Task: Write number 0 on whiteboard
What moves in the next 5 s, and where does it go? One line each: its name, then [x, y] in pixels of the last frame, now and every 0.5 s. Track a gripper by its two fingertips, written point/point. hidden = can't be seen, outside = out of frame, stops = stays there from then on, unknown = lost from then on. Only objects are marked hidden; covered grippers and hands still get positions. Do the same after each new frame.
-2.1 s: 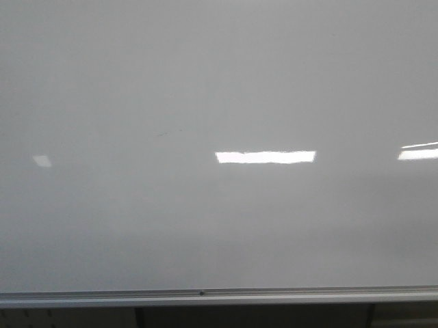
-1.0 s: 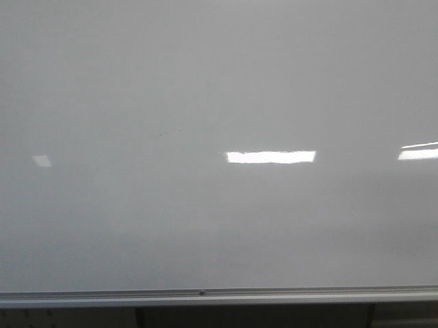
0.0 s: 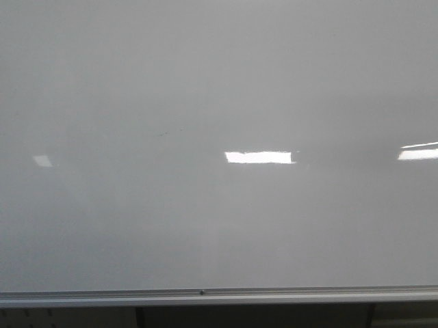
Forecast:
tape-wrapped white marker with black tip: hidden hidden hidden hidden hidden hidden hidden hidden [125, 141] [168, 173] [168, 173]
left black gripper: outside outside outside outside outside outside outside outside [106, 208]/[116, 189] [133, 265]/[146, 240] [133, 265]/[146, 239]

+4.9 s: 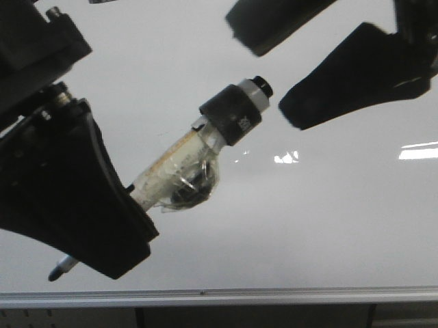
tape-wrapped white marker with black tip: [168, 173] [171, 171] [171, 171] [262, 135] [355, 98] [422, 59] [365, 10] [344, 18] [339, 28] [335, 31] [333, 38]
left black gripper: [133, 265]/[146, 240] [137, 261]/[150, 236] [137, 260]/[150, 235] [140, 256]/[153, 231] [143, 252]/[156, 228] [146, 248]/[158, 224] [144, 241]/[156, 220] [145, 241]/[157, 219] [148, 237]/[159, 215] stops
right black gripper: [244, 40]/[290, 118] [199, 114]/[227, 144] [199, 115]/[227, 144] outside outside outside outside outside [350, 0]/[365, 1] [342, 3]/[359, 5] [335, 9]/[355, 12]

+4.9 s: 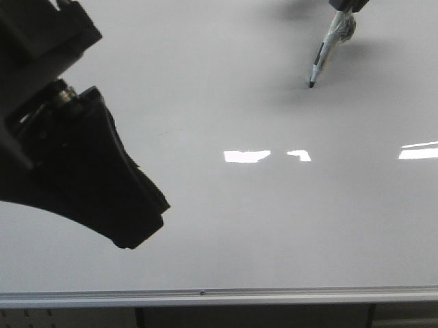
tape-wrapped white marker with black tip: [333, 36] [334, 48] [341, 60] [351, 42] [343, 14] [303, 9] [293, 20] [326, 71] [295, 66] [275, 53] [275, 56]
left black gripper: [148, 236]/[159, 215] [148, 236]/[159, 215] [148, 236]/[159, 215] [148, 236]/[159, 215] [148, 236]/[159, 215] [148, 236]/[159, 215] [165, 228]/[175, 206] [213, 205]/[220, 180] [268, 148]/[270, 122] [282, 115]/[279, 94] [283, 118]/[279, 98]
right black gripper: [335, 8]/[355, 10] [333, 19]/[352, 22] [337, 34]/[357, 36] [345, 24]/[365, 24] outside outside outside [336, 10]/[372, 25] [315, 2]/[343, 11] outside outside

